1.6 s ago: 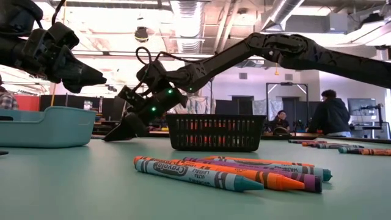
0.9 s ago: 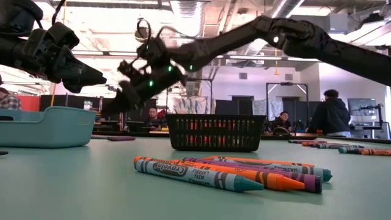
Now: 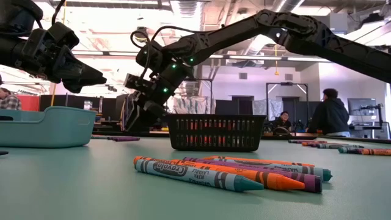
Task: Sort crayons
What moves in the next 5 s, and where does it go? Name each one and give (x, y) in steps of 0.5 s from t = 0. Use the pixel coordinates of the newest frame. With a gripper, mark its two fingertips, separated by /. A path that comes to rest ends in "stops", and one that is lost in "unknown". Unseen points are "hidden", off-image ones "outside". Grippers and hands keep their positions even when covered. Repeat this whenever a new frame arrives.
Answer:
robot's right gripper: (127, 131)/(125, 126) (112, 113)/(117, 114) (119, 115)/(125, 116) (119, 136)/(119, 136) (127, 139)/(127, 139) (132, 115)/(132, 115) (137, 117)/(137, 117) (134, 134)/(131, 129) (124, 126)/(121, 120) (121, 127)/(116, 120) (132, 130)/(126, 124)

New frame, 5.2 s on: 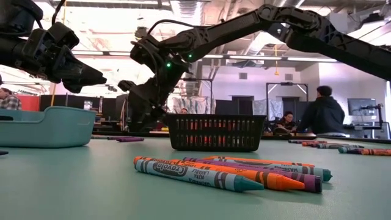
purple crayon: (130, 139) (130, 139) (130, 139) (130, 139) (130, 139) (130, 139) (130, 139) (130, 139) (136, 140) (145, 141) (155, 141)
robot's right gripper: (136, 131)/(131, 127) (134, 130)/(130, 127) (135, 130)/(131, 127) (132, 124)/(129, 121) (114, 97)/(112, 96) (127, 100)/(131, 102) (144, 127)/(149, 128) (125, 126)/(130, 128) (121, 144)/(127, 144) (142, 141)/(147, 139) (153, 118)/(157, 117)

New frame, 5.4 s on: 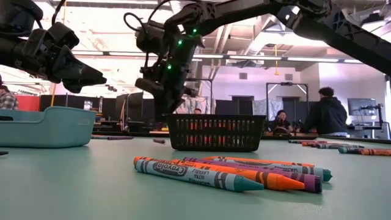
purple crayon: (159, 141) (161, 141) (161, 141) (161, 138) (166, 130) (194, 110) (222, 90) hidden hidden hidden hidden
robot's right gripper: (158, 121)/(162, 120) (157, 131)/(165, 131) (153, 140)/(165, 139) (159, 146)/(160, 145) (154, 115)/(154, 115) (193, 63)/(193, 63) (218, 85)/(218, 85) (210, 98)/(210, 98) (209, 103)/(209, 103) (241, 57)/(239, 65) (282, 66)/(279, 72)

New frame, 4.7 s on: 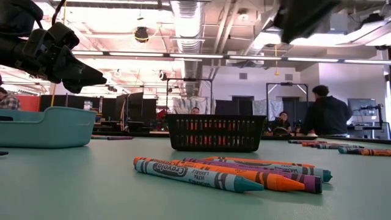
robot's right gripper: (296, 28)/(288, 42) (264, 124)/(263, 124) (249, 140)/(250, 139) (249, 174)/(250, 169) (245, 171)/(246, 168) (237, 124)/(238, 124) (268, 136)/(266, 136) (298, 170)/(292, 165) (320, 179)/(307, 170) (344, 186)/(326, 176) (374, 197)/(350, 187)

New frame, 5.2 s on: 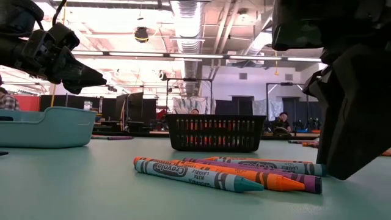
teal crayon: (268, 166) (266, 167) (259, 131) (201, 81) (92, 62) hidden hidden hidden hidden hidden hidden
teal crayon: (198, 175) (197, 175) (176, 185) (149, 195) (144, 196) (133, 198) (120, 200) (126, 199) stops
orange crayon: (183, 168) (183, 168) (167, 173) (148, 179) (142, 181) (140, 182) stops
orange crayon: (238, 175) (237, 175) (229, 181) (216, 188) (210, 191) stops
purple crayon: (254, 174) (254, 174) (252, 180) (246, 187) (242, 190) stops
purple crayon: (252, 170) (252, 170) (251, 175) (249, 182) (245, 184) stops
robot's left gripper: (104, 82)/(101, 77) (104, 81)/(101, 77) (104, 82)/(101, 77) (104, 81)/(101, 77) (104, 81)/(101, 77) (104, 82)/(101, 78) (104, 83)/(101, 79) (104, 83)/(101, 78) (105, 76)/(104, 68) (107, 58)/(106, 48) (43, 52)/(36, 38)
robot's right gripper: (361, 194)/(342, 186) (338, 189)/(336, 188) (350, 167)/(349, 167) (215, 65)/(215, 65) (102, 69)/(102, 69) (60, 85)/(61, 85) (73, 77)/(78, 79) (190, 27)/(190, 31) (270, 56)/(268, 60) (288, 80)/(287, 82) (293, 96)/(292, 97)

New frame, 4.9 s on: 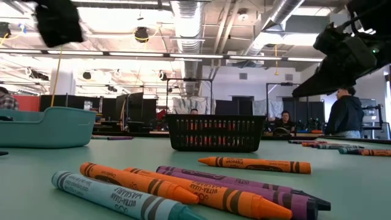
orange crayon: hidden hidden hidden hidden hidden hidden hidden hidden (5, 141) (73, 91) (157, 70)
robot's left gripper: (74, 38)/(68, 23) outside outside outside outside outside outside outside outside (27, 109)/(26, 109) (183, 74)/(183, 74)
robot's right gripper: (293, 93)/(292, 95) (291, 95)/(290, 96) (294, 107)/(293, 106) (292, 102)/(291, 102) stops

